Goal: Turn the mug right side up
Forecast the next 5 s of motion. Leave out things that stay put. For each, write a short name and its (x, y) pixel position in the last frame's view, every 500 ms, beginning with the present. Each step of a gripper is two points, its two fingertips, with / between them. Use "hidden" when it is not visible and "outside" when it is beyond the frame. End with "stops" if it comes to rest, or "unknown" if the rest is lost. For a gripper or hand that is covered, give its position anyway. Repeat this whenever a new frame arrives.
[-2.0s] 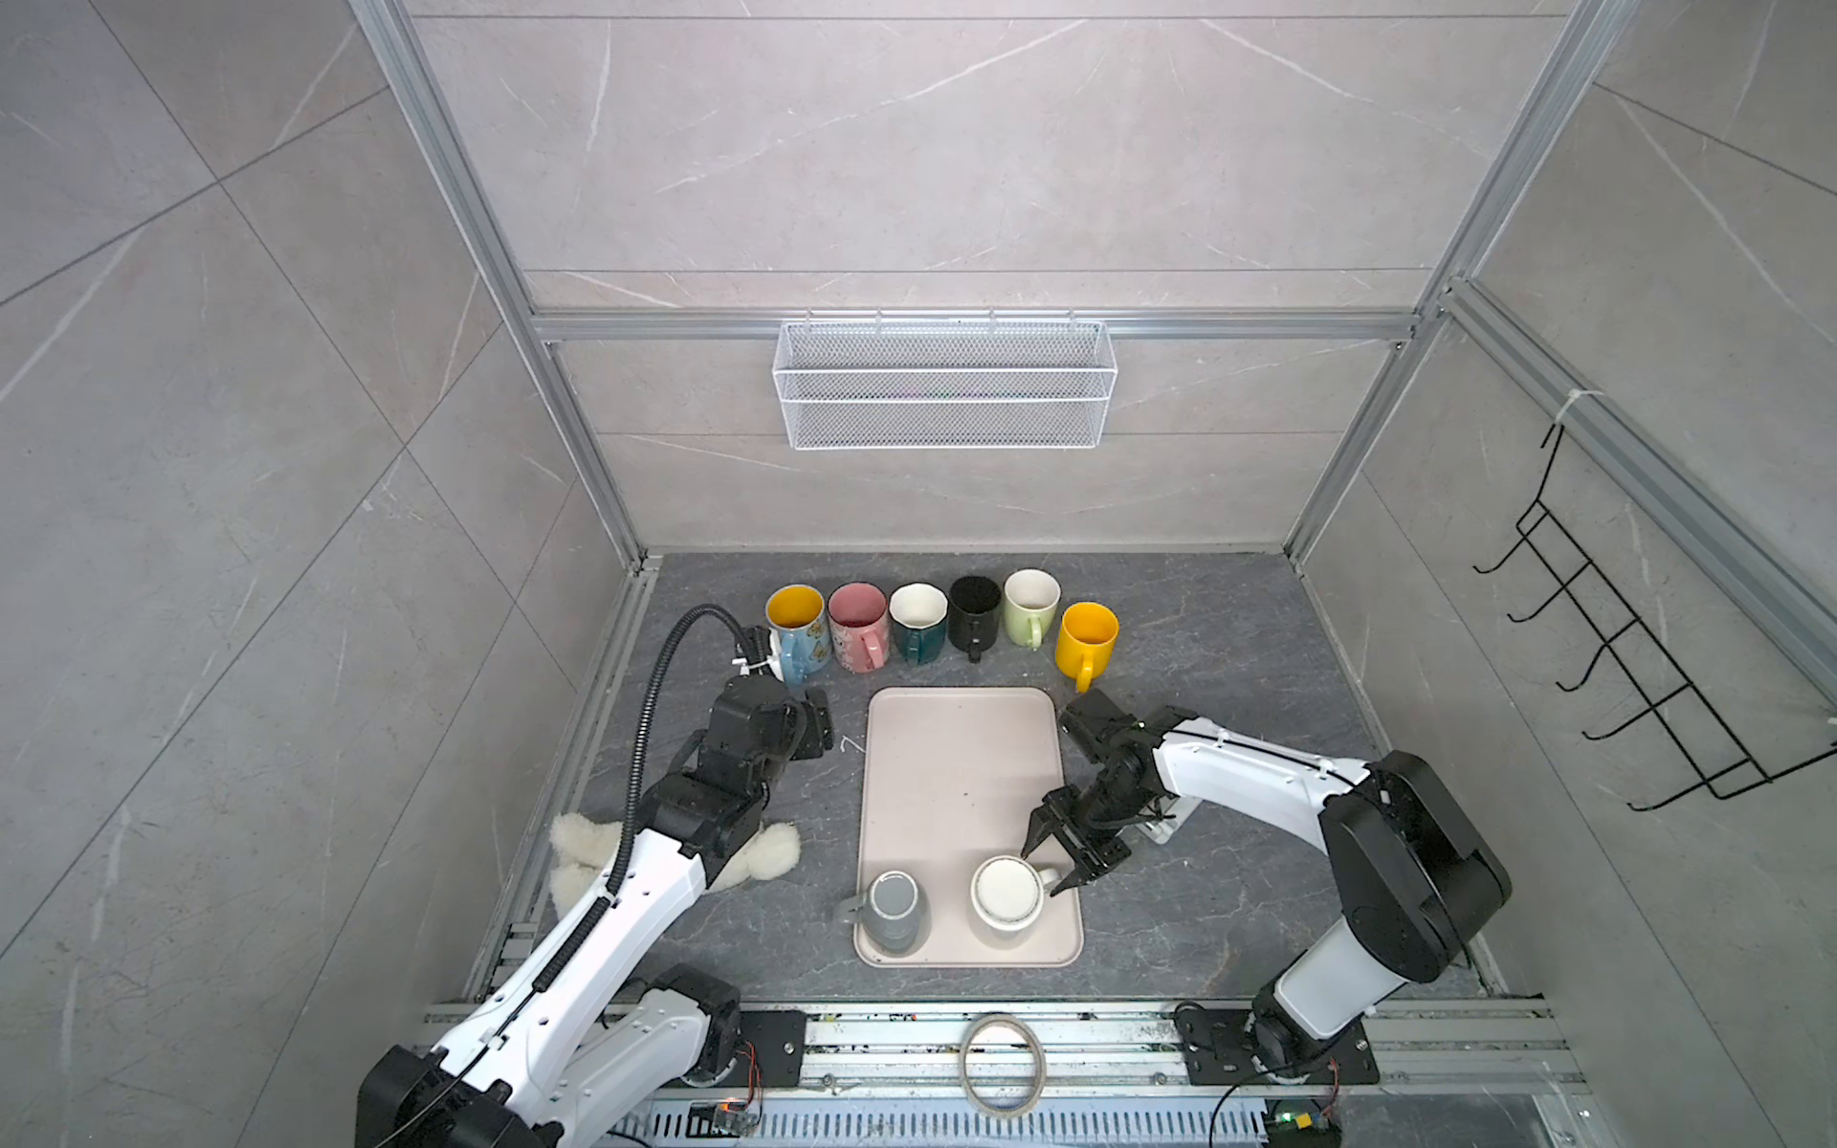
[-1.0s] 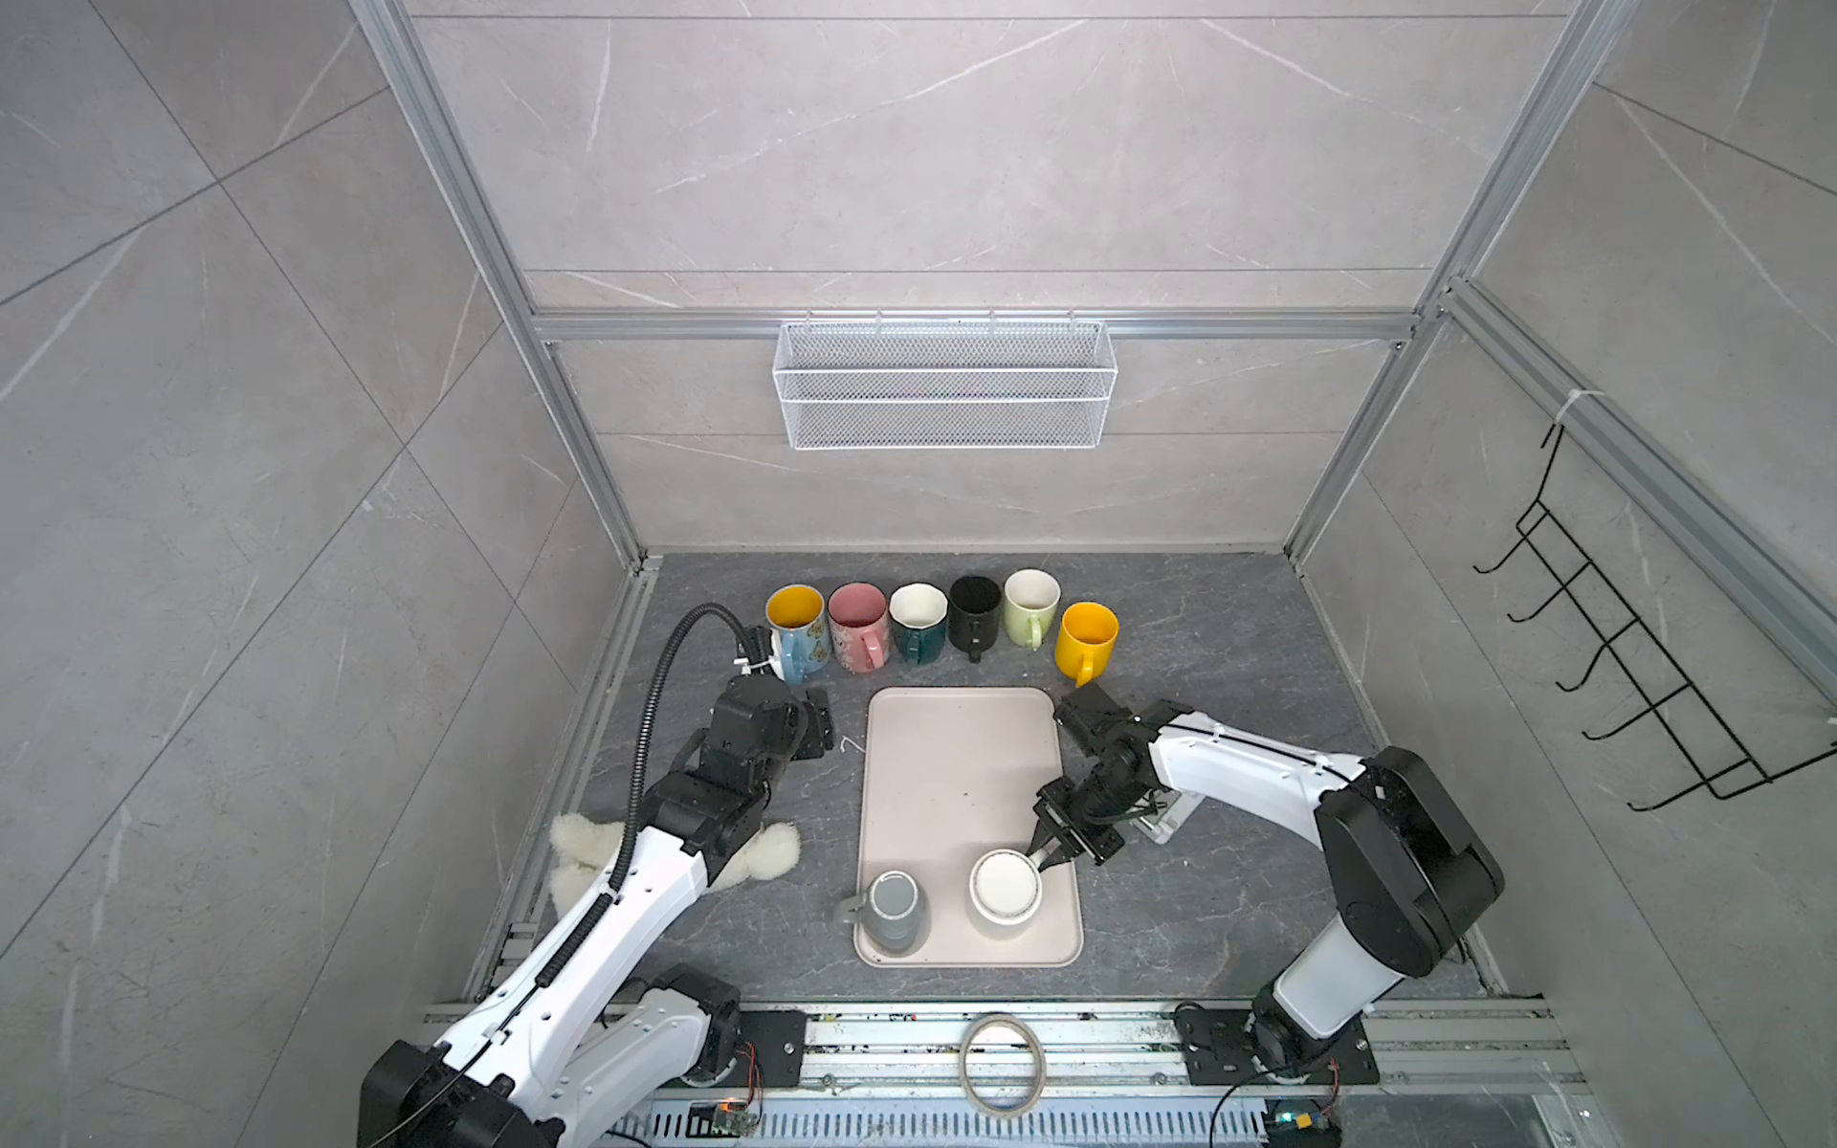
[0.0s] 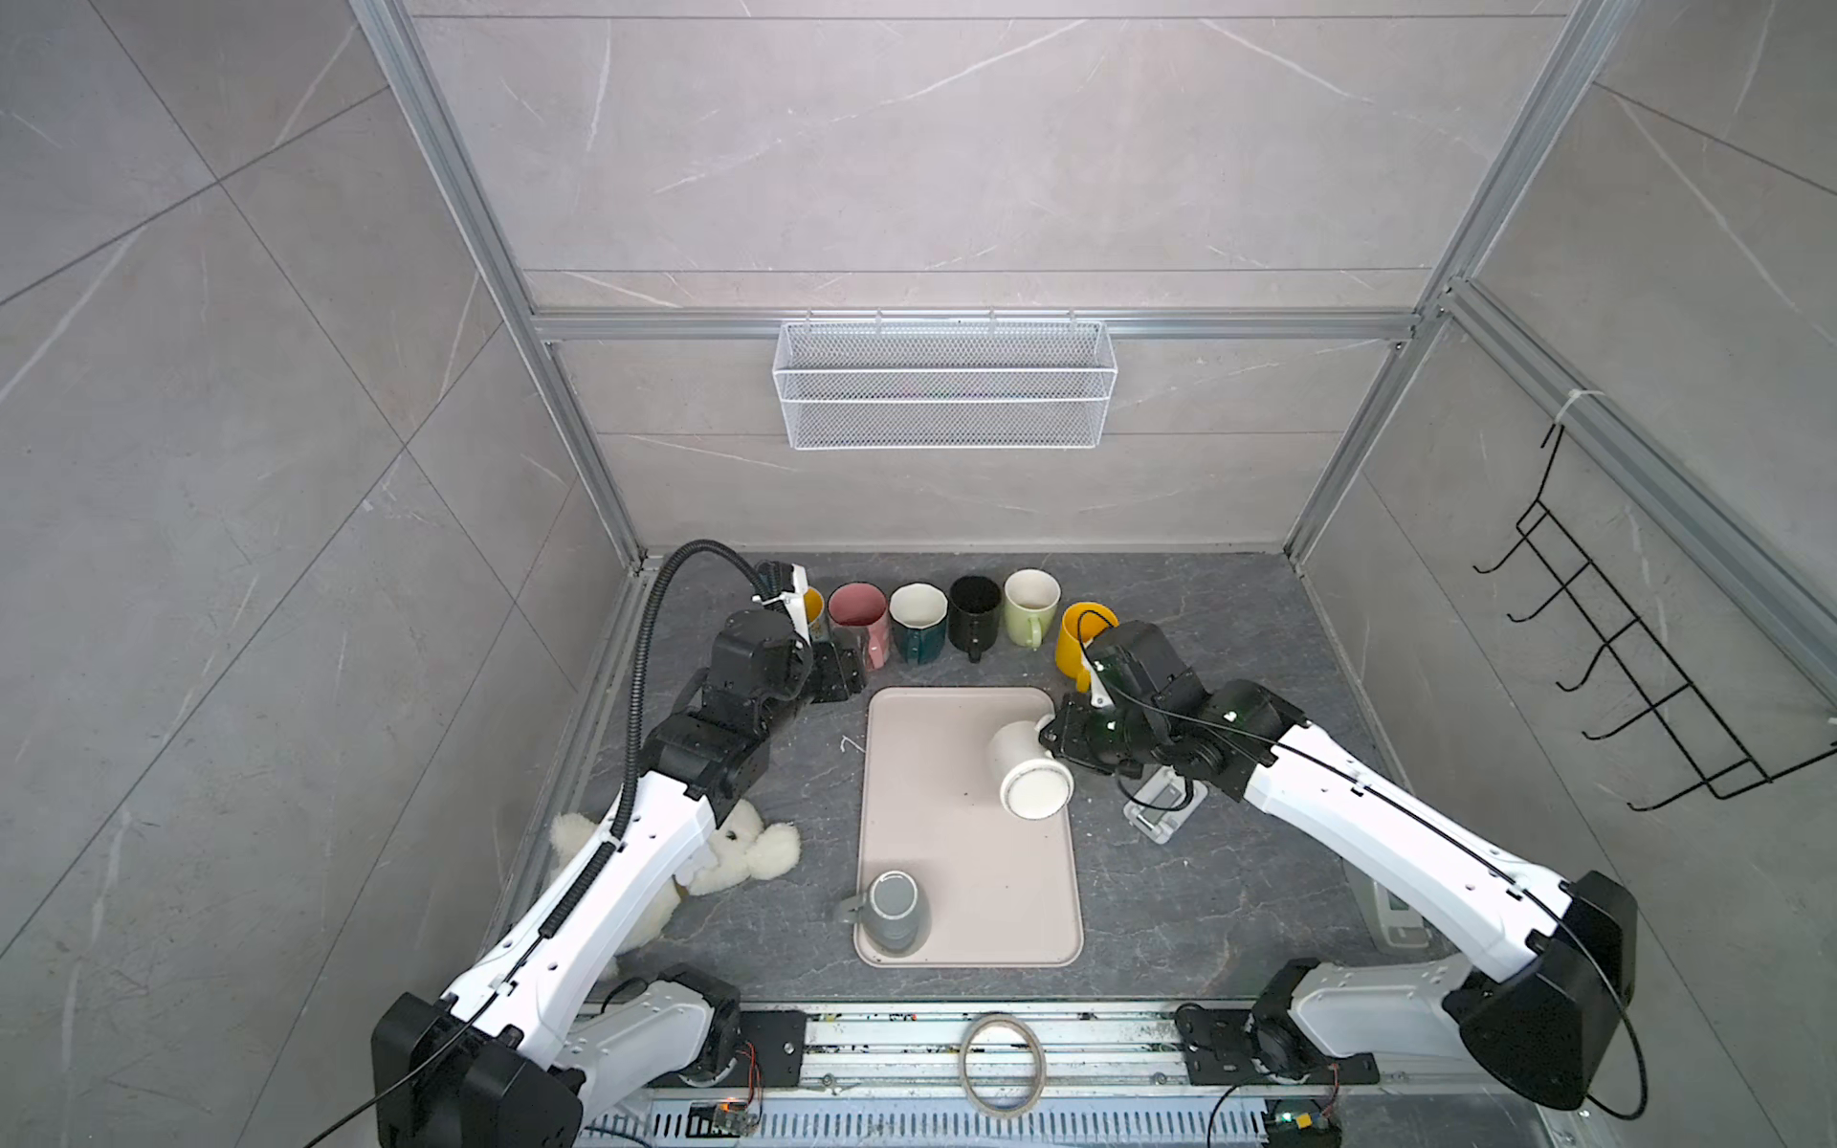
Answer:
white mug with red interior: (1028, 769) (1019, 704) (1013, 643) (1003, 615) (992, 611) (988, 609) (989, 612) (987, 615) (972, 617) (956, 619) (944, 591)
left gripper: (855, 649)/(861, 683) (905, 608)/(908, 644) (945, 596)/(944, 625) (959, 607)/(956, 630) (961, 614)/(956, 637) (959, 616)/(954, 637) (954, 624)/(950, 639) (948, 629)/(945, 640) (939, 630)/(936, 641) (929, 631)/(926, 643) (921, 608)/(918, 620)
right gripper: (1045, 732)/(1051, 743) (1022, 697)/(1032, 702) (998, 657)/(1009, 658) (975, 638)/(987, 638) (960, 639)/(972, 639) (956, 638)/(968, 638) (951, 640)/(967, 640) (944, 647)/(971, 645) (943, 667)/(974, 654) (942, 688)/(978, 664) (982, 709)/(1030, 697)

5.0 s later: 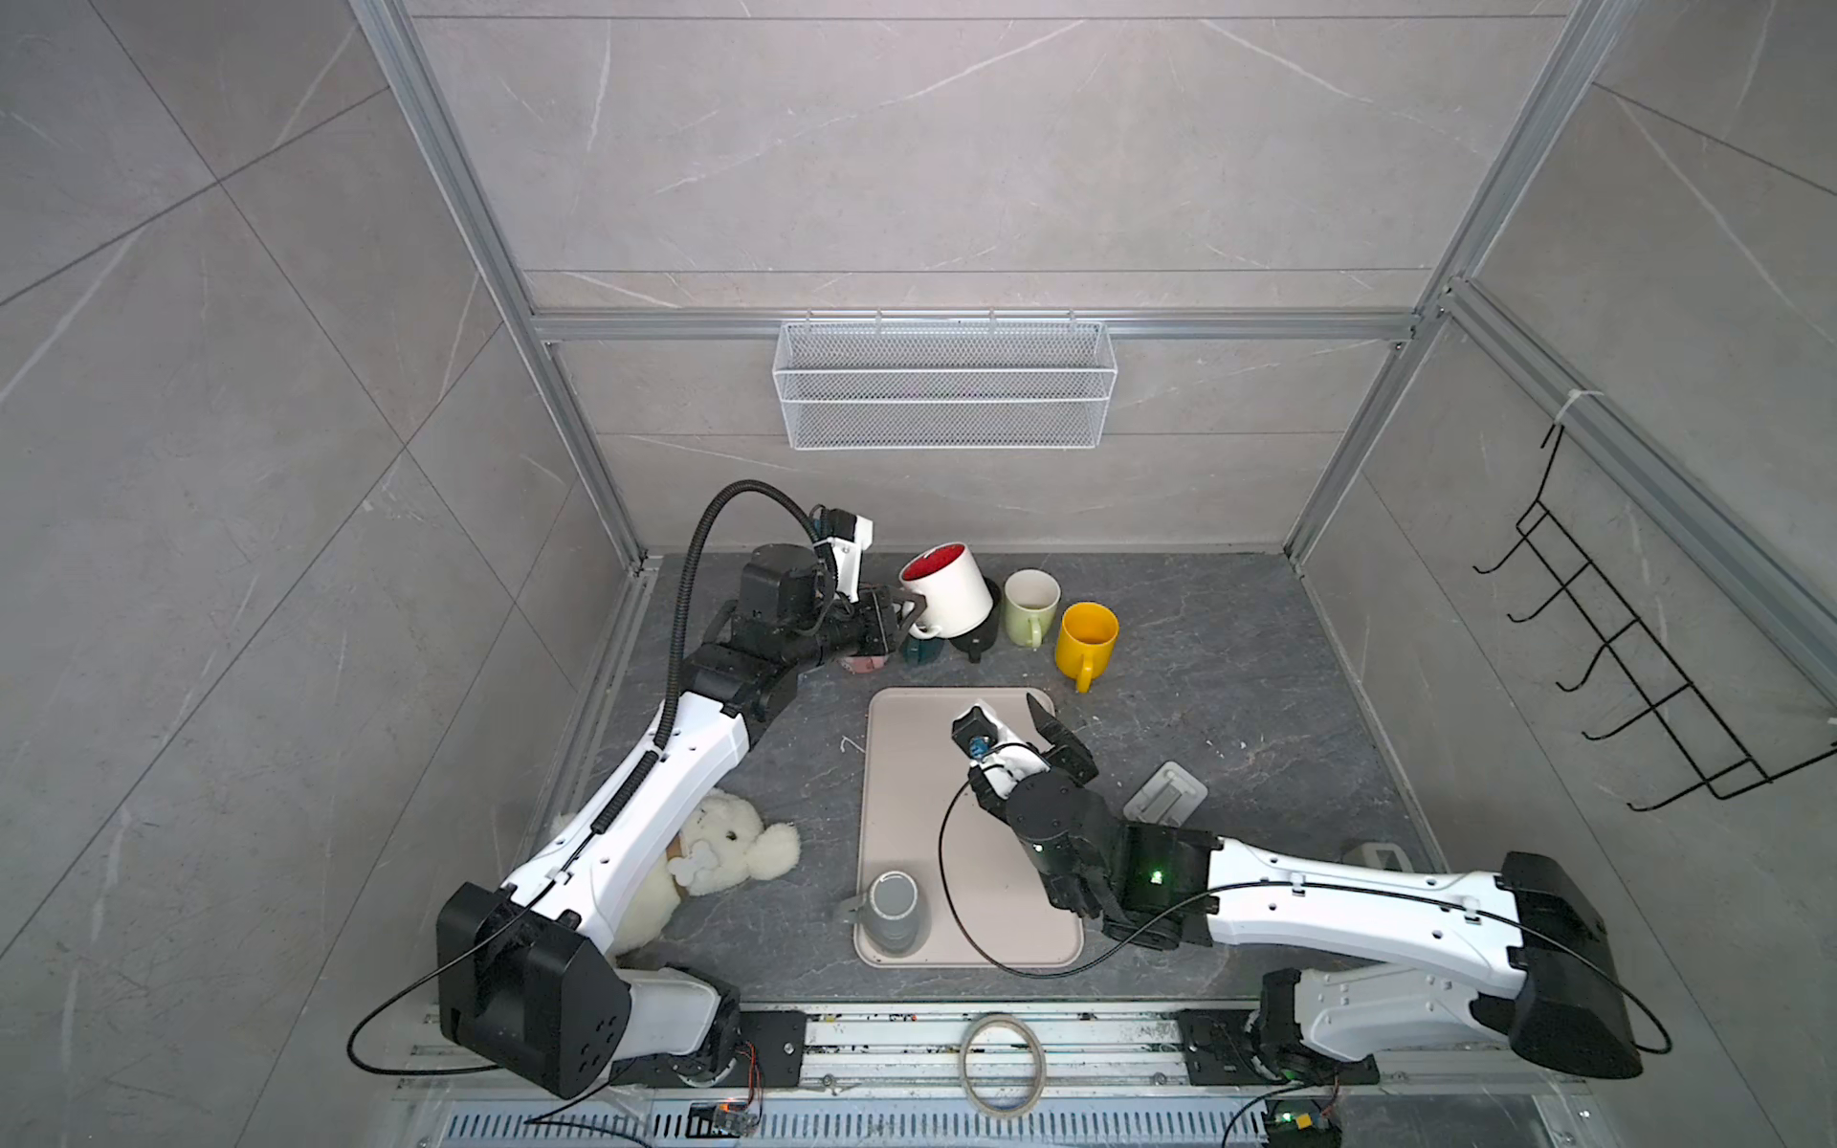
white mug with red interior: (944, 591) (1000, 622) (1066, 665) (1125, 691) (1144, 693) (1150, 689) stops
left gripper: (921, 608)/(918, 620) (980, 634)/(977, 645) (1041, 670)/(1040, 681) (1099, 691)/(1099, 703) (1119, 693)/(1121, 704) (1126, 690)/(1129, 701) (1129, 686)/(1132, 698) (1127, 683)/(1131, 697) (1116, 682)/(1128, 706) (1045, 694)/(1059, 719) (918, 753)/(932, 782)
right gripper: (982, 709)/(1030, 697) (1080, 704)/(1099, 725) (1133, 654)/(1148, 671) (1175, 631)/(1187, 653) (1195, 629)/(1208, 651) (1203, 630)/(1217, 653) (1204, 634)/(1217, 655) (1205, 638)/(1217, 658) (1201, 645)/(1215, 668) (1149, 669)/(1161, 690) (1076, 687)/(1090, 704)

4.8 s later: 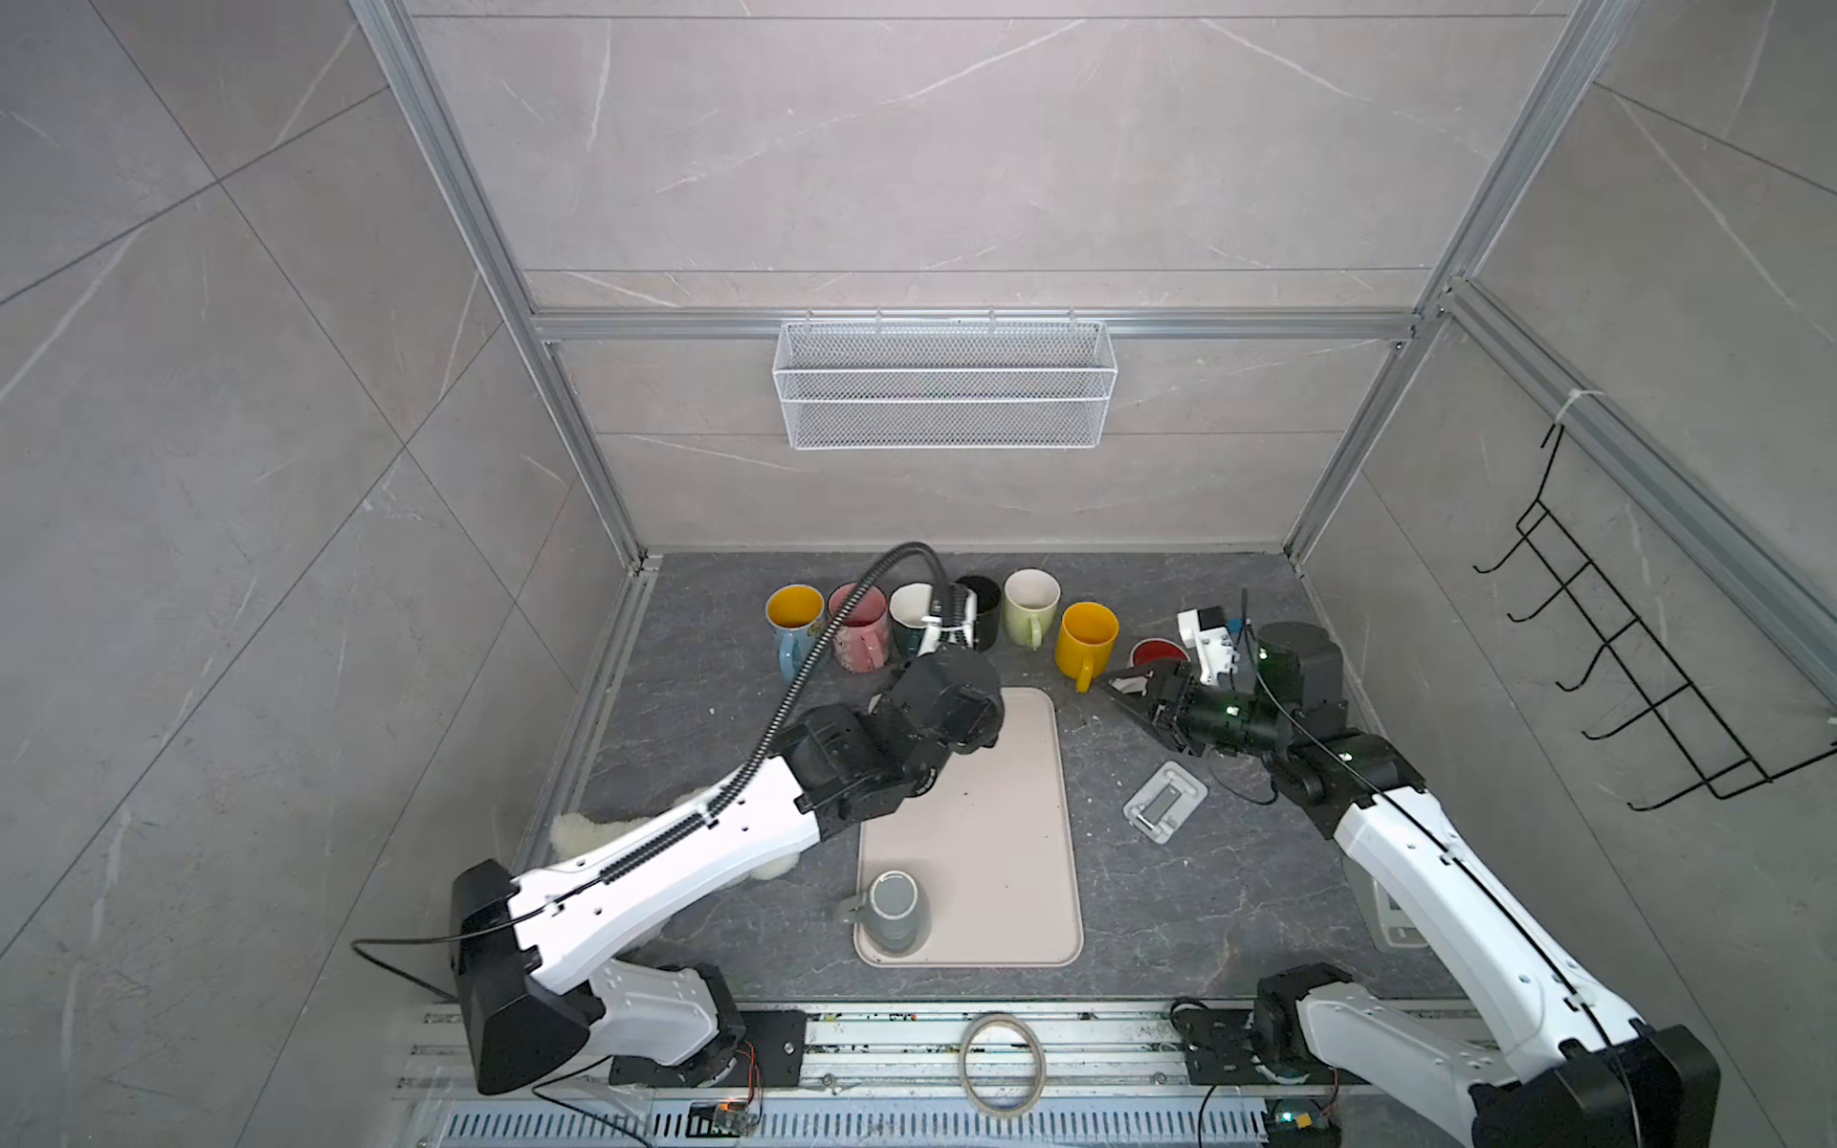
grey mug: (893, 910) (893, 910) (893, 910) (893, 910) (894, 910) (900, 909) (910, 907) (905, 876) (889, 834) (910, 741) (917, 716)
left gripper: (982, 706)/(996, 732) (824, 824)/(835, 858) (848, 869)/(833, 908) (859, 889)/(846, 924) (862, 899)/(854, 923) (866, 903)/(860, 917) (876, 898)/(870, 913) (876, 869)/(871, 884) (864, 835)/(862, 850) (903, 730)/(908, 744) (940, 722)/(944, 736)
right gripper: (1108, 683)/(1119, 703) (1028, 692)/(1045, 706) (1011, 689)/(1030, 706) (1001, 693)/(1024, 711) (995, 699)/(1018, 719) (993, 704)/(1016, 724) (990, 709)/(1016, 729) (990, 709)/(1016, 729) (991, 708)/(1016, 728) (995, 694)/(1014, 711) (1003, 666)/(1020, 681)

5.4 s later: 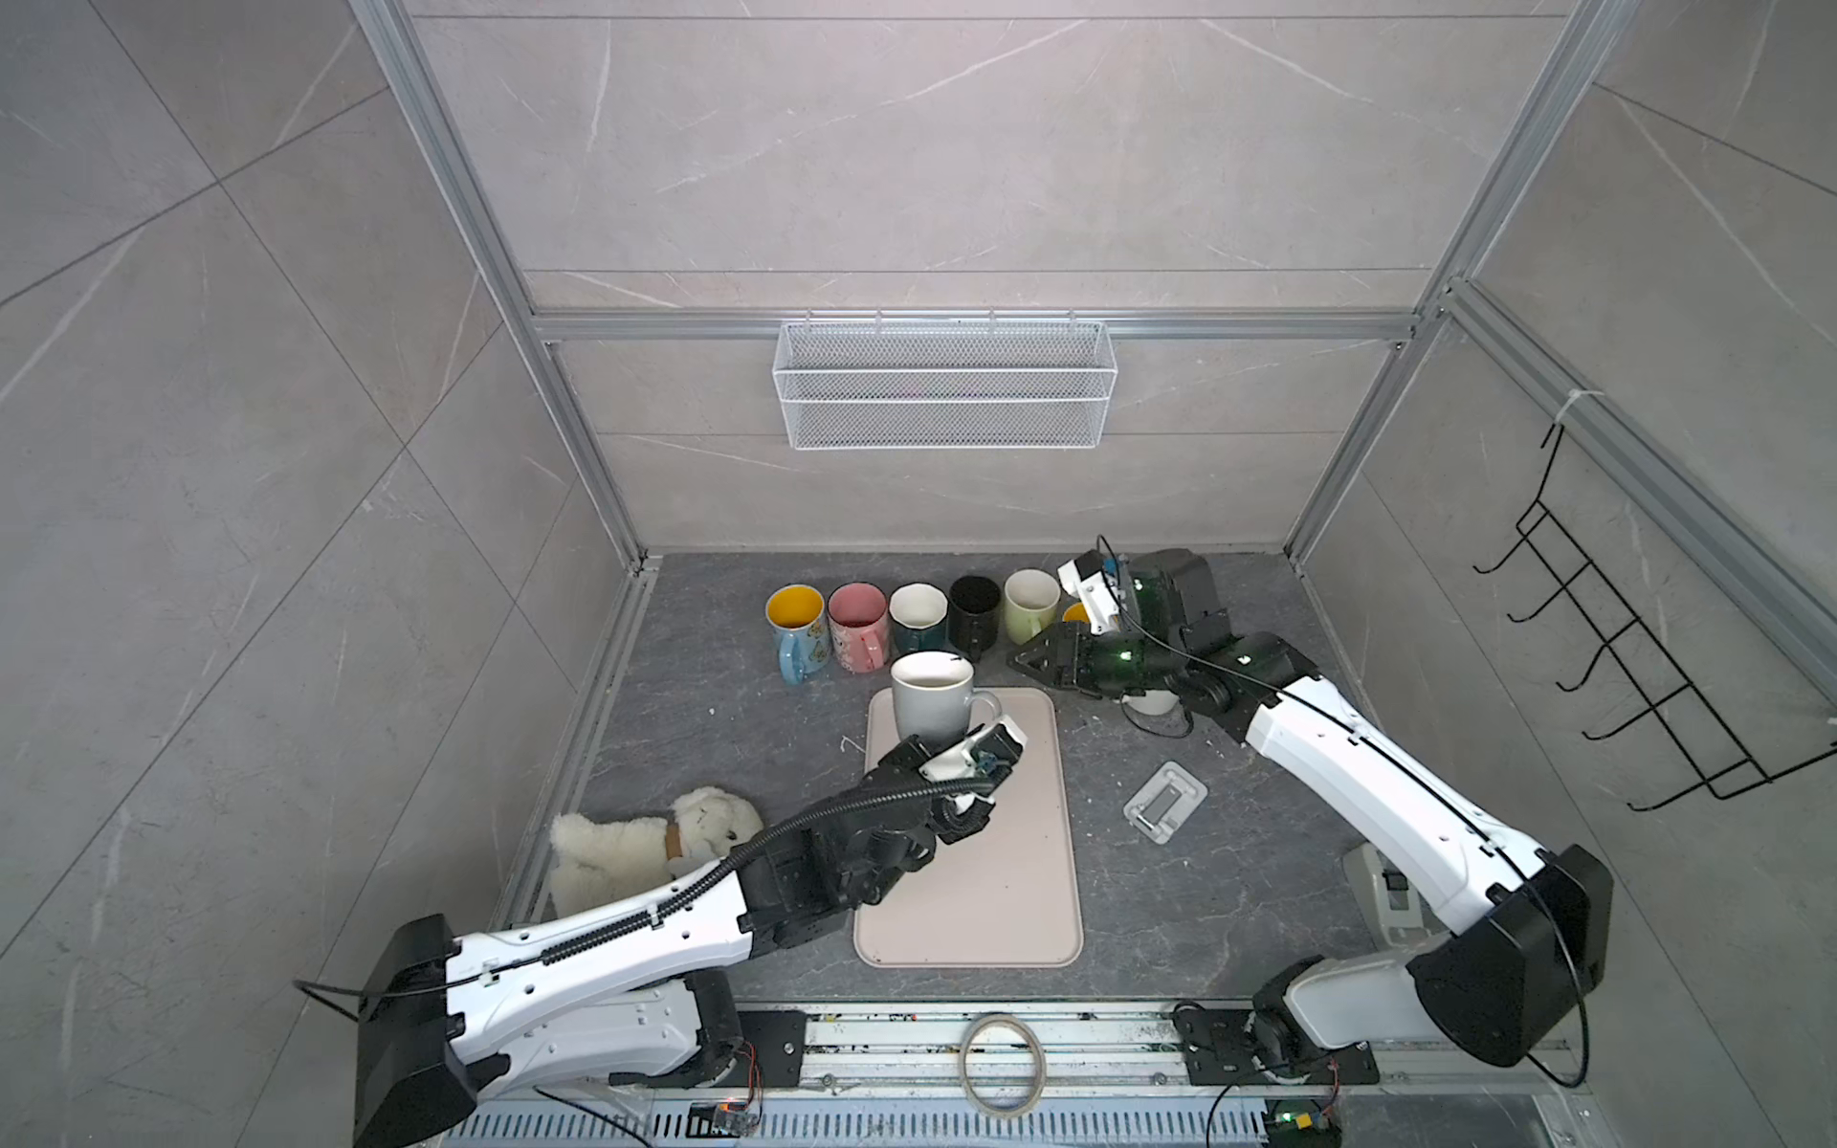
grey mug: (933, 697) (957, 677) (967, 674) (967, 674) (970, 674) (973, 674) (976, 671) (976, 669) (974, 662) (970, 663) (1010, 631)
left gripper: (970, 717)/(976, 729) (991, 709)/(999, 715) (999, 709)/(1007, 715) (999, 709)/(1007, 715) (1002, 709)/(1010, 715) (1004, 709)/(1013, 715) (1007, 706)/(1016, 712) (1007, 703)/(1016, 712) (994, 703)/(1014, 712) (982, 706)/(1010, 715) (931, 688)/(963, 715)
right gripper: (1010, 657)/(1025, 672) (1028, 633)/(1045, 653) (1028, 660)/(1045, 683) (1030, 686)/(1045, 700) (1016, 697)/(1030, 715) (1014, 710)/(1023, 735) (1026, 709)/(1035, 734) (1016, 697)/(1028, 717) (1012, 693)/(1021, 706) (1007, 692)/(1016, 703) (1032, 662)/(1041, 674)

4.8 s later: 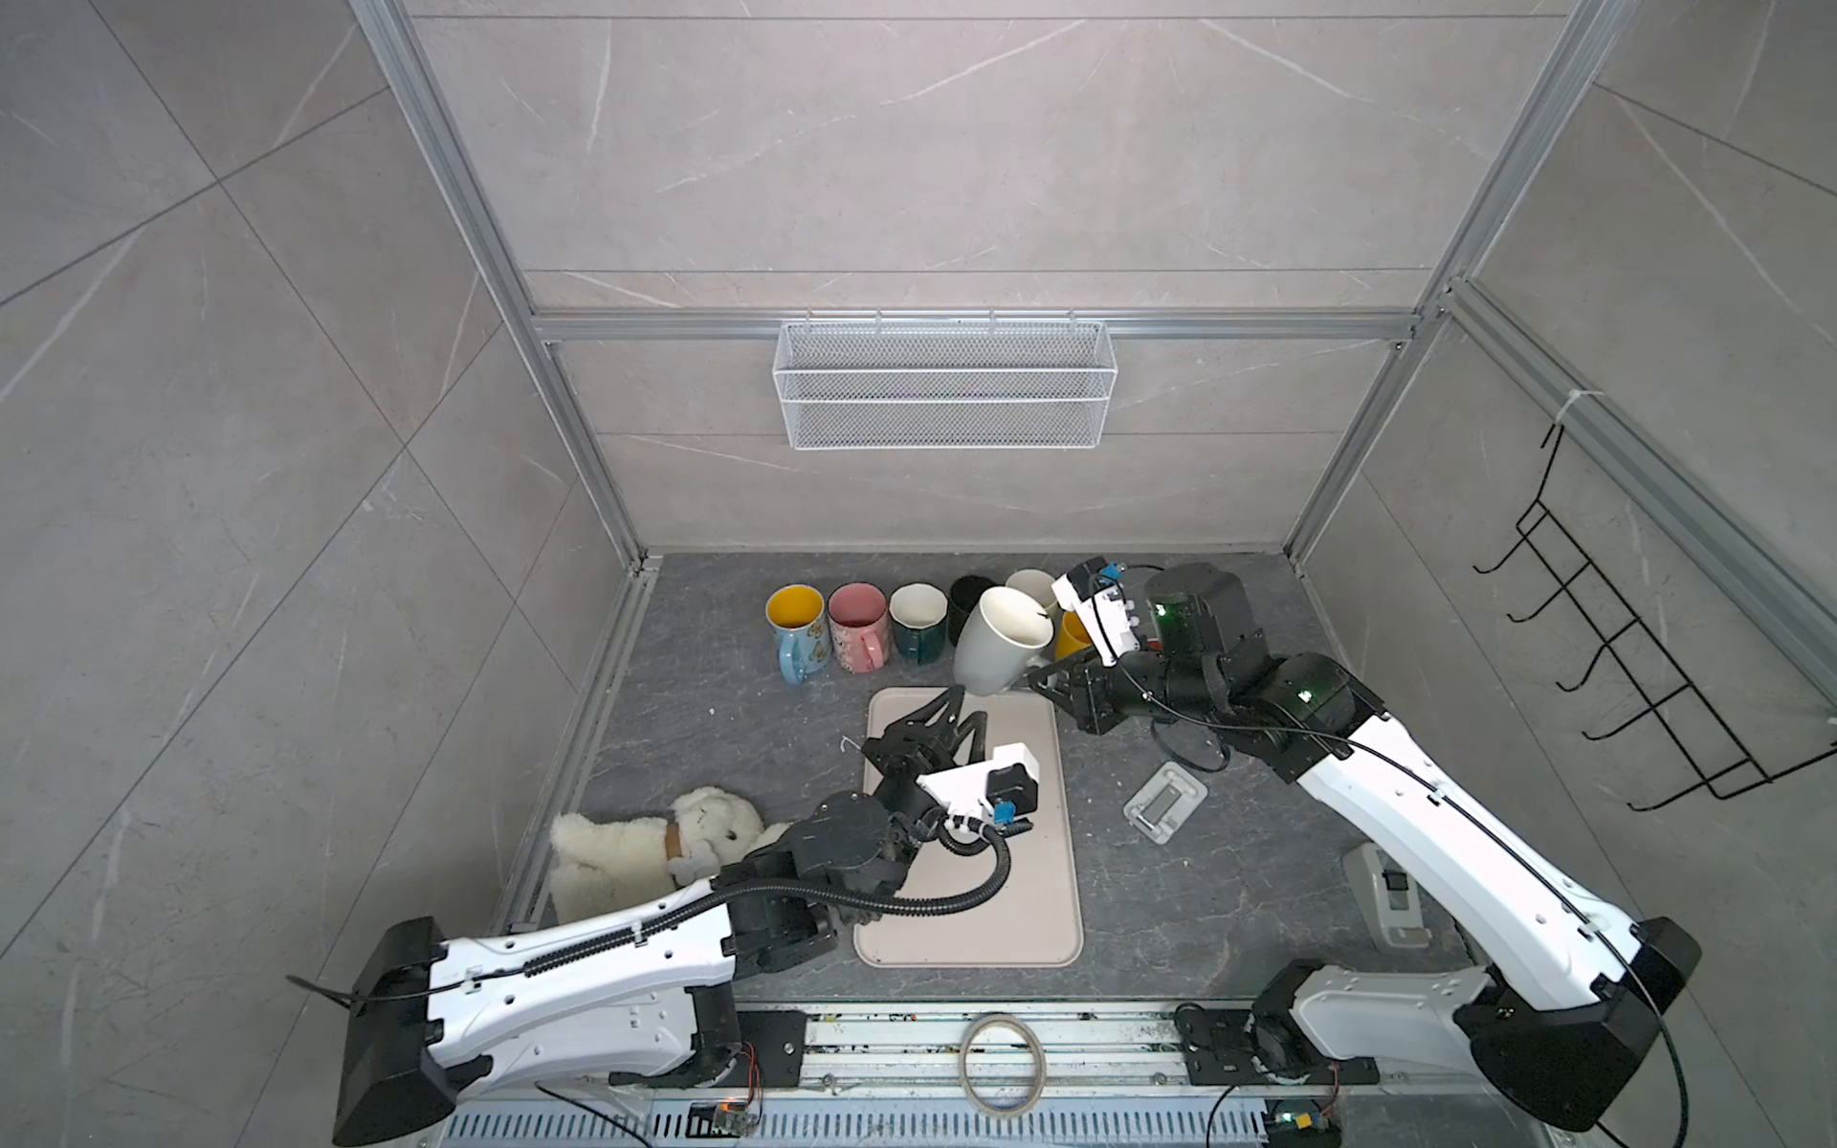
grey mug: (1002, 640) (1022, 617) (906, 643) (836, 670) (828, 695) stops
left gripper: (956, 689)/(984, 712) (893, 686)/(930, 720) (846, 729)/(881, 763) (824, 730)/(851, 765) (789, 697)/(812, 731) (751, 681)/(777, 716) (746, 677)/(772, 715) (746, 677)/(772, 715) (751, 679)/(775, 717) (756, 682)/(779, 719) (742, 700)/(766, 737)
right gripper: (1028, 672)/(1036, 683) (1039, 649)/(1048, 660) (925, 667)/(934, 679) (858, 688)/(866, 700) (846, 713)/(857, 723) (841, 726)/(853, 735) (839, 726)/(853, 735) (829, 735)/(855, 735) (871, 731)/(897, 726) (926, 723)/(950, 715) (1038, 713)/(1066, 705)

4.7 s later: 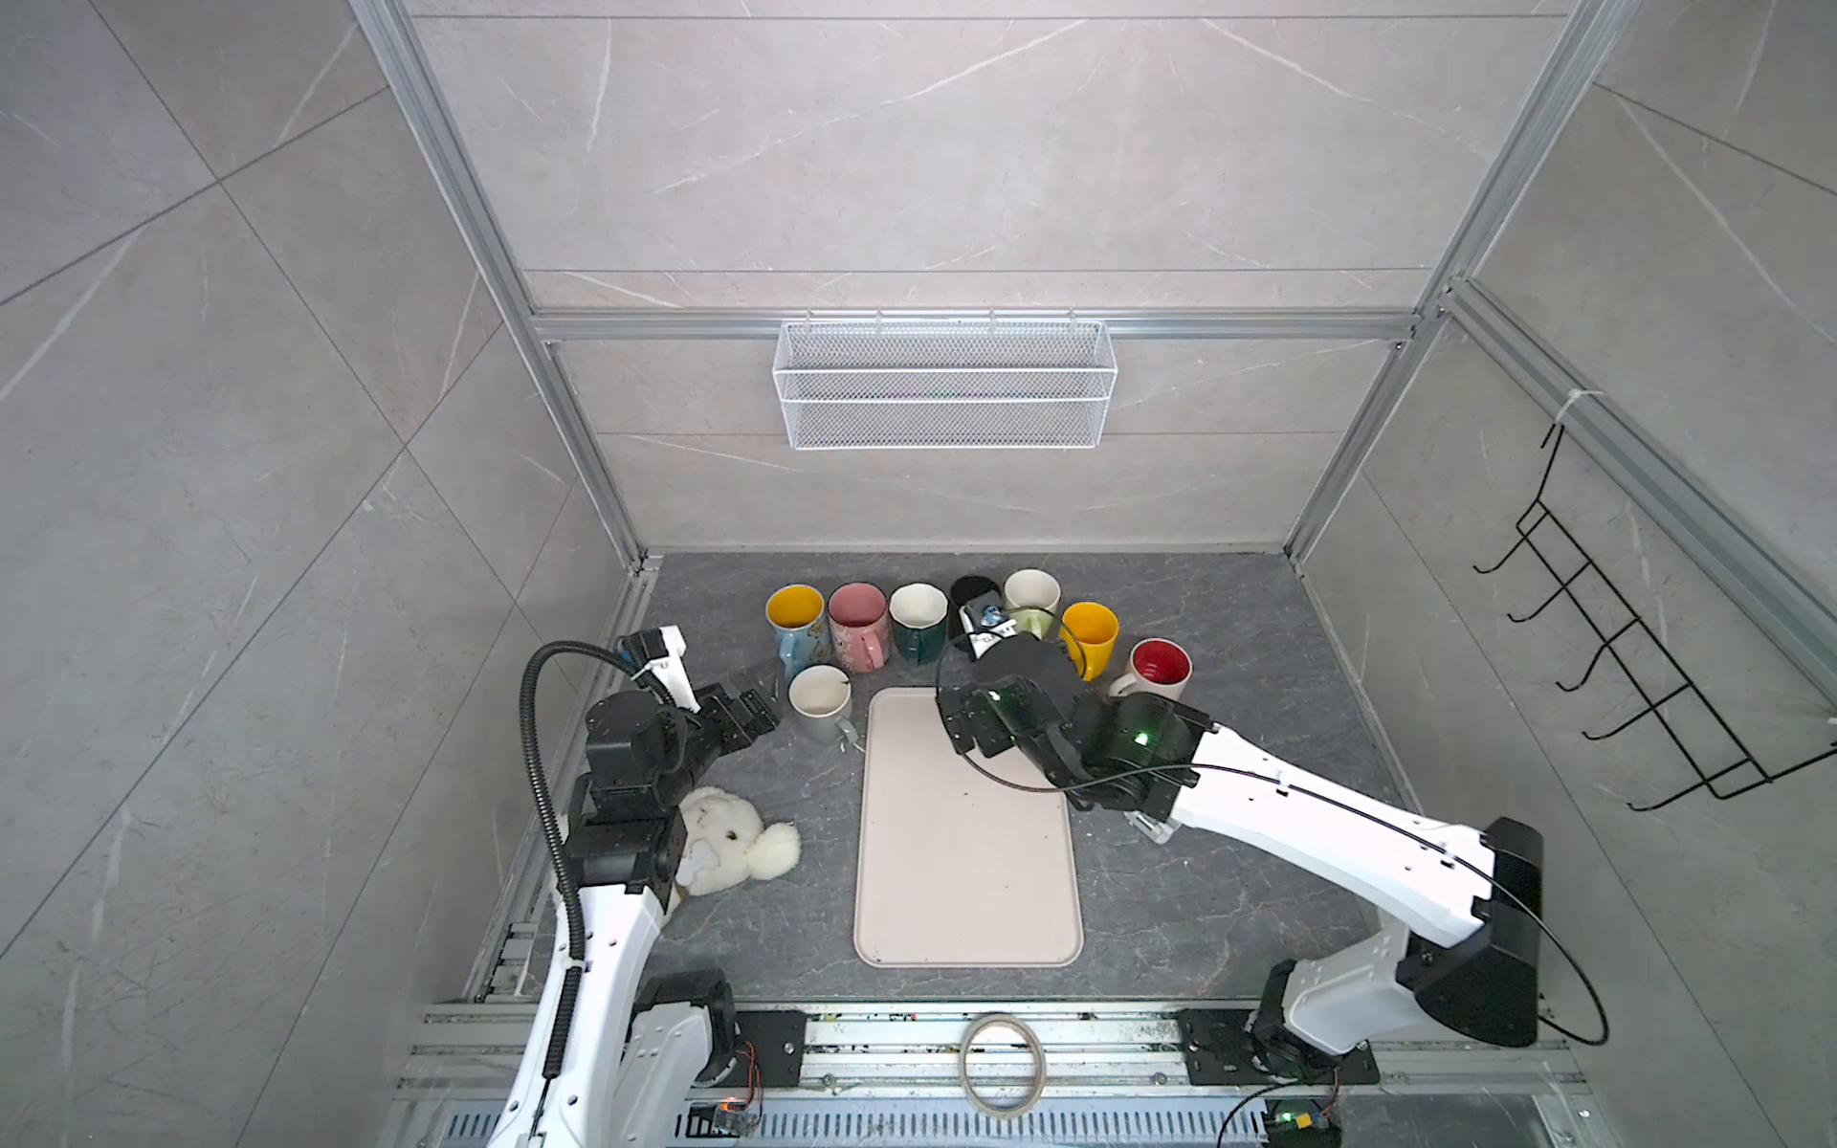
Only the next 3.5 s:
left gripper: (758, 683)/(781, 720) (734, 709)/(759, 746) (726, 727)/(755, 755) (729, 730)/(762, 748) (729, 725)/(764, 739) stops
right gripper: (944, 720)/(967, 712) (1085, 709)/(1116, 702) (1157, 705)/(1193, 699) (1158, 709)/(1196, 703) (1153, 716)/(1192, 710) stops

